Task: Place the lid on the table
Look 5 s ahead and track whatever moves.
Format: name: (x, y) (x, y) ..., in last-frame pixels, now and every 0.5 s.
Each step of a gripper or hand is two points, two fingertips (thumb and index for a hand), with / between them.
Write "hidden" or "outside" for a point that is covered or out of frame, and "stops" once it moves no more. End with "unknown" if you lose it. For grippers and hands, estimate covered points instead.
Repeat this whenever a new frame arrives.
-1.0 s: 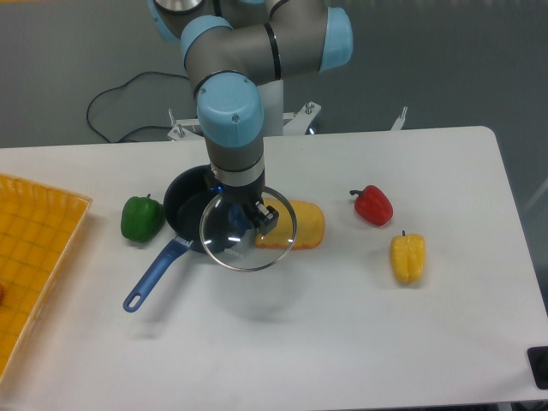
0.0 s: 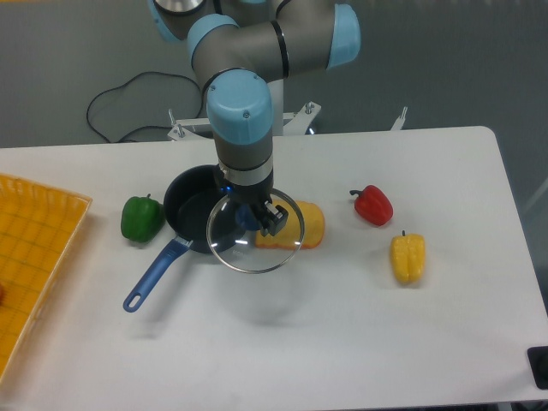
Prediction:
glass lid with blue knob: (255, 231) (262, 238) (270, 253) (277, 270) (286, 286) (291, 300) (293, 307) (293, 309) stops
dark saucepan with blue handle: (198, 220) (198, 220) (198, 220) (198, 220) (198, 220) (198, 220) (201, 224) (185, 218) (152, 225) (135, 253) (137, 277)
human hand: outside outside outside outside outside (153, 286)/(143, 279) (175, 292)/(177, 299) (167, 292)/(175, 288) (140, 313)/(149, 307) (131, 350)/(137, 342) (150, 373)/(152, 363)
gripper: (263, 229)/(243, 211) (271, 236)/(250, 220) (280, 250)/(256, 238) (289, 266)/(264, 259) (300, 277)/(275, 272) (304, 292)/(279, 287) (305, 299)/(280, 294) stops

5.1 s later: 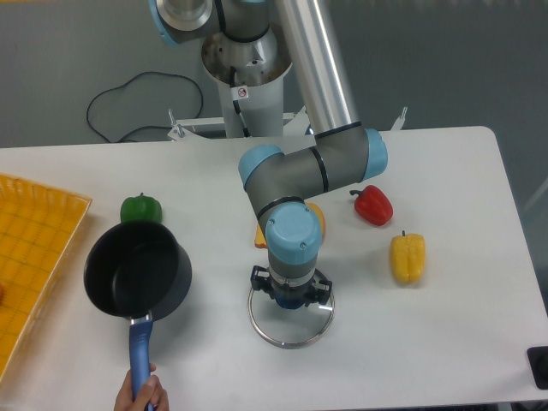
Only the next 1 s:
human hand: (154, 378)/(155, 367) (154, 381)/(153, 369) (165, 380)/(164, 368)
gripper: (306, 302)/(276, 296) (314, 304)/(270, 294) (321, 310)/(274, 299)

